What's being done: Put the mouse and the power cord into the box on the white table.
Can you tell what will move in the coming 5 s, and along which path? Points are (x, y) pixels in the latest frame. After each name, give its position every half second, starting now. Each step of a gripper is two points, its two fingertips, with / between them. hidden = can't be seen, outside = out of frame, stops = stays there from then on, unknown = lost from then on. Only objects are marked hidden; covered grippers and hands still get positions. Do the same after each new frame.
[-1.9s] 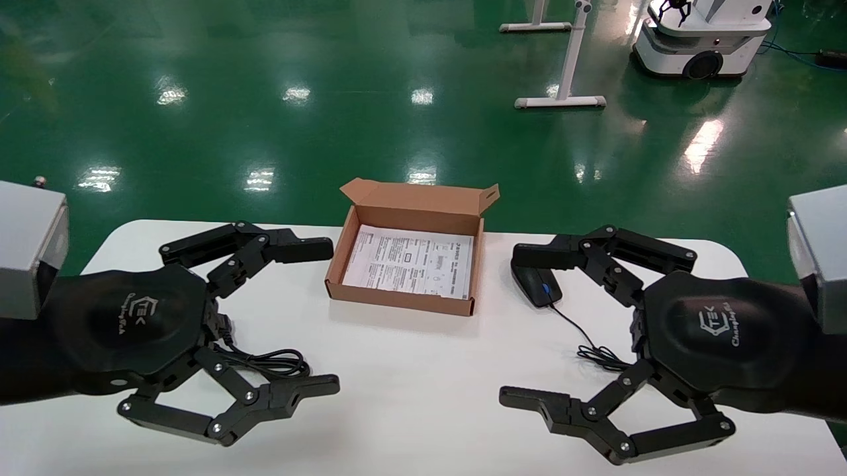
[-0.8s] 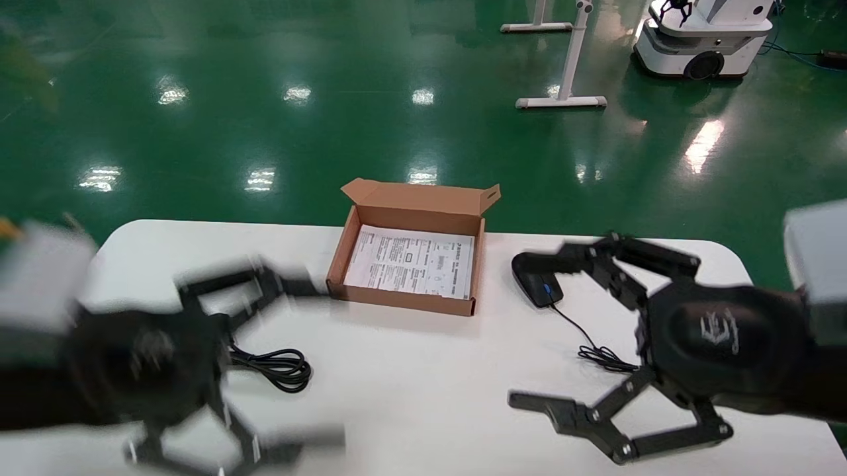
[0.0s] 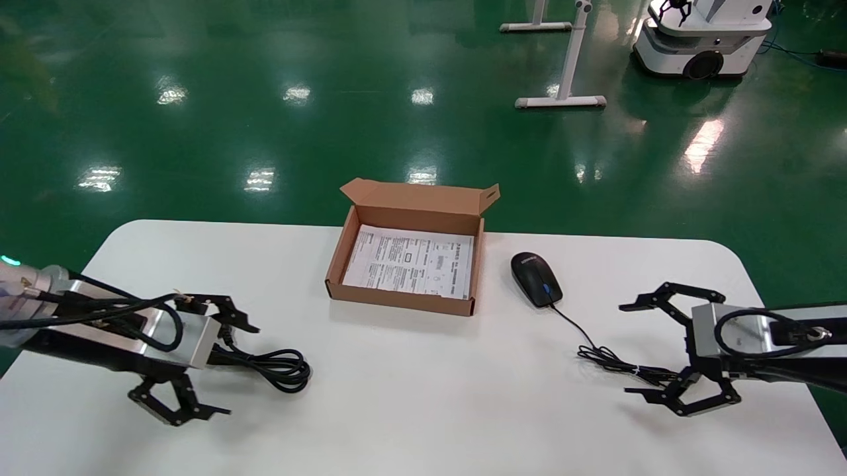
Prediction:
black wired mouse: (537, 280) (537, 280) (537, 280) (537, 280) (537, 280) (536, 275) (542, 263) (548, 252) (529, 247) (471, 255) (414, 262)
coiled black power cord: (263, 362) (263, 362) (263, 362) (263, 362) (263, 362) (263, 351) (263, 294) (263, 238) (271, 186) (292, 143) (312, 100)
left gripper: (258, 331)/(230, 411) (246, 341)/(209, 415) (254, 325)/(222, 395) (256, 335)/(226, 401) (258, 341)/(230, 397) (256, 338)/(237, 373) (256, 284)/(242, 310) (256, 231)/(248, 247) (264, 181)/(258, 192) (281, 137)/(276, 148) (298, 93)/(293, 105)
right gripper: (619, 307)/(625, 390) (637, 328)/(644, 405) (624, 323)/(629, 397) (621, 317)/(625, 385) (617, 324)/(621, 378) (614, 323)/(617, 352) (616, 266)/(617, 287) (617, 209)/(618, 223) (586, 176)/(586, 185) (505, 180)/(505, 188) (425, 183)/(425, 191)

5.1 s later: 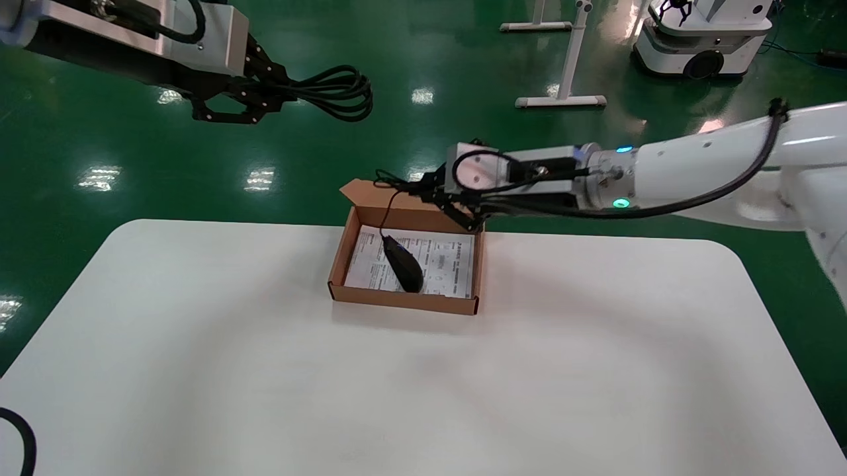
black wired mouse: (402, 263) (408, 267) (413, 270) stops
coiled black power cord: (316, 91) (322, 109) (328, 127) (333, 144) (386, 197) (417, 206) (424, 214) (418, 228) (412, 243) stops
left gripper: (302, 85)/(296, 97) (308, 101)/(303, 113) (314, 117)/(309, 129) (320, 134)/(315, 145) (373, 189)/(369, 199) (408, 202)/(406, 212) (420, 204)/(414, 225) (421, 203)/(408, 250) (422, 201)/(402, 275) (393, 211)/(387, 300) (363, 221)/(371, 326)
right gripper: (409, 184)/(409, 192) (414, 186)/(414, 205) (419, 188)/(419, 218) (423, 190)/(423, 231) (532, 138)/(517, 199) (584, 152)/(568, 225) (586, 156)/(568, 229) (579, 155)/(557, 228) (572, 155)/(545, 226) (552, 186)/(529, 280) (532, 218)/(513, 333)

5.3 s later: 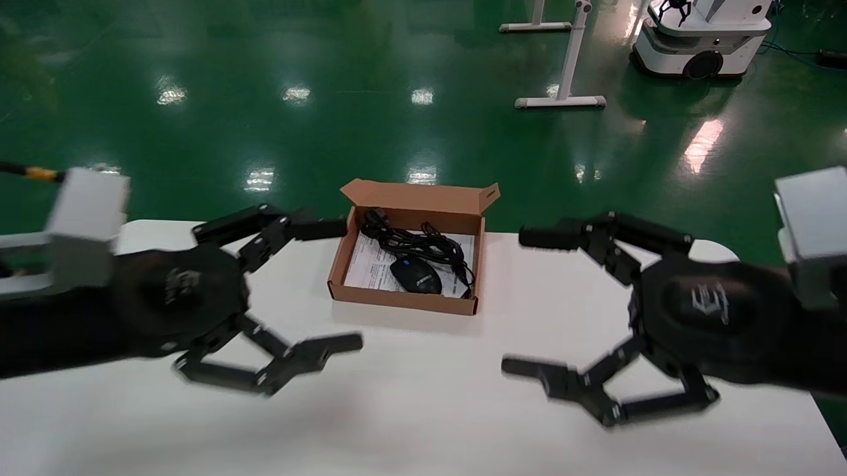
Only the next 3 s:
left gripper: (345, 227)/(361, 341) (328, 259)/(331, 405) (331, 251)/(336, 390) stops
right gripper: (520, 237)/(503, 365) (511, 260)/(499, 406) (513, 257)/(500, 398) stops

